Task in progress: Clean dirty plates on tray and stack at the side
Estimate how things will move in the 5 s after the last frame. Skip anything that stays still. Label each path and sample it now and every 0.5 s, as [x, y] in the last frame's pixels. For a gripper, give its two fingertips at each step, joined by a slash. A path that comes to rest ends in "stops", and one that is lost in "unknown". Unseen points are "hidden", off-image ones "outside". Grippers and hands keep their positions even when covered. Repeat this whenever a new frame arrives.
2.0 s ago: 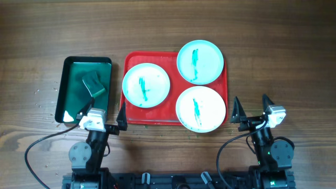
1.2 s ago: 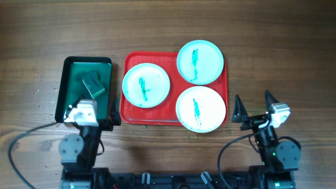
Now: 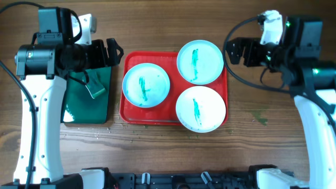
green sponge: [93, 85] [93, 85] [94, 83] [94, 78] [94, 72] [100, 69] [114, 72] [128, 75] [137, 81] [148, 86] [144, 85]
robot's left gripper: [95, 57]/[122, 53] [81, 73]/[93, 64] [89, 82]/[96, 77] [93, 85]/[98, 81] [95, 84]/[95, 84] [107, 61]/[107, 61] [123, 61]/[123, 61] [130, 66]/[130, 66] [136, 77]/[136, 77] [149, 79]/[149, 79] [152, 95]/[152, 95]
robot's right gripper: [225, 44]/[250, 44] [176, 59]/[194, 57] [171, 66]/[187, 64] [172, 69]/[188, 67] [172, 69]/[188, 67] [171, 75]/[180, 76] [167, 79]/[172, 80] [164, 84]/[164, 84] [169, 84]/[169, 84] [172, 82]/[172, 82] [173, 82]/[173, 82]

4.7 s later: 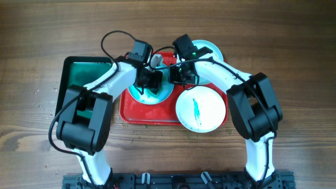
green sponge: [154, 88] [138, 82] [147, 80] [156, 77] [146, 77] [157, 87] [157, 80] [149, 85] [140, 73] [134, 59] [130, 56]
light blue plate: [150, 82] [149, 80] [150, 79] [151, 79] [150, 80] [148, 84] [146, 85] [146, 87] [146, 89] [150, 83] [156, 73]
robot's left gripper: [160, 86]/[160, 86] [140, 84]/[140, 84] [151, 72]/[151, 72] [159, 70]/[159, 70] [140, 73]/[140, 73] [162, 87]/[162, 87] [156, 73]/[156, 73] [140, 83]/[140, 83] [151, 87]/[151, 87] [128, 46]/[128, 46] [125, 49]/[125, 49]
robot's right gripper: [173, 82]/[173, 82] [172, 81]/[172, 81] [173, 80]/[173, 80] [173, 80]/[173, 80] [172, 80]/[173, 80] [169, 83]/[169, 83] [168, 84]/[168, 84] [167, 85]/[168, 85] [167, 85]/[167, 85] [168, 86]/[168, 86] [188, 65]/[188, 65]

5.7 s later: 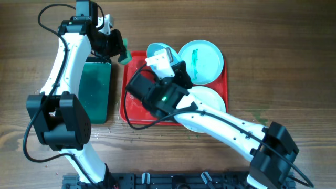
green sponge: [124, 52] [124, 52] [124, 52] [124, 53] [130, 63] [134, 65] [134, 65] [134, 64] [134, 64] [134, 64] [132, 63]
light blue plate: [164, 59] [167, 55] [167, 57] [164, 73] [233, 50] [257, 75] [252, 82] stops
white plate: [201, 109] [201, 109] [201, 109] [201, 109] [201, 109] [201, 109] [201, 109] [201, 109] [201, 109] [195, 103] [171, 91]
robot's left gripper: [124, 50]/[124, 49] [124, 50]/[124, 50] [124, 50]/[124, 50] [123, 50]/[123, 50] [132, 58]/[132, 58] stops
robot's right gripper: [184, 62]/[184, 62] [184, 59]/[184, 59] [187, 56]/[188, 56] [171, 71]/[171, 71] [276, 55]/[276, 56] [279, 86]/[279, 86] [269, 91]/[275, 96] [226, 99]/[233, 101] [221, 108]/[227, 110] [220, 108]/[220, 108] [183, 91]/[184, 91]

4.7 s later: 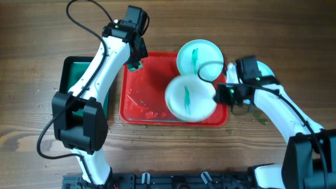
green sponge: [134, 64] [130, 63] [139, 78] [153, 89] [142, 90] [162, 89] [143, 86] [144, 80] [106, 69] stops
white plate: [191, 98] [158, 87] [151, 83] [150, 86] [150, 86] [150, 86] [149, 88] [149, 86] [161, 86] [191, 67] [200, 61]
robot's left gripper: [132, 56]/[132, 56] [127, 56]/[127, 56] [139, 73]/[139, 72] [156, 84]/[156, 84] [141, 86]/[141, 86] [163, 86]/[163, 86] [150, 94]/[150, 94] [142, 74]/[142, 74] [99, 62]/[99, 62] stops
robot's right gripper: [212, 96]/[212, 96] [181, 86]/[181, 87] [172, 86]/[173, 86] [172, 86]/[172, 86] [171, 86]/[171, 86] [171, 86]/[171, 86] [170, 87]/[171, 87] [171, 86]/[171, 86] [184, 85]/[184, 85] [227, 64]/[227, 64] [193, 66]/[194, 66]

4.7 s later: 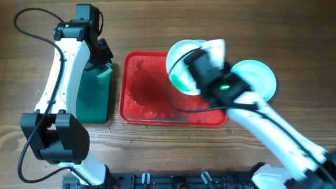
white plate: [191, 67] [206, 58] [246, 49] [248, 71] [250, 80] stops
robot's right gripper: [213, 66]/[213, 66] [196, 62]/[196, 62] [273, 59]/[273, 59] [274, 87]/[275, 87] [266, 83]/[279, 92] [224, 63]/[243, 68] [213, 63]/[234, 68] stops

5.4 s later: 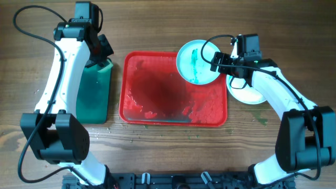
green sponge: [105, 65] [105, 66] [106, 64] [107, 61] [109, 59] [110, 60] [114, 61] [118, 62] [123, 65] [134, 77] [145, 84]
light blue plate: [200, 62] [200, 62] [200, 62] [200, 62] [200, 62] [197, 64] [184, 72] [170, 81] [159, 87] [157, 84] [157, 83]
robot's left gripper: [100, 58]/[101, 58] [101, 60]/[101, 60] [101, 56]/[101, 55] [102, 53]/[102, 53] [104, 51]/[105, 51] [104, 51]/[105, 51] [105, 50]/[105, 50] [108, 54]/[109, 53] [119, 57]/[119, 57] [139, 71]/[139, 71] [150, 80]/[150, 80]
robot's right gripper: [212, 62]/[234, 67] [212, 62]/[234, 67] [212, 62]/[234, 67] [212, 62]/[234, 67] [209, 55]/[228, 59] [216, 69]/[223, 71] [209, 72]/[209, 72] [181, 85]/[187, 86] [177, 81]/[184, 80] [180, 85]/[181, 85] [180, 85]/[180, 85]

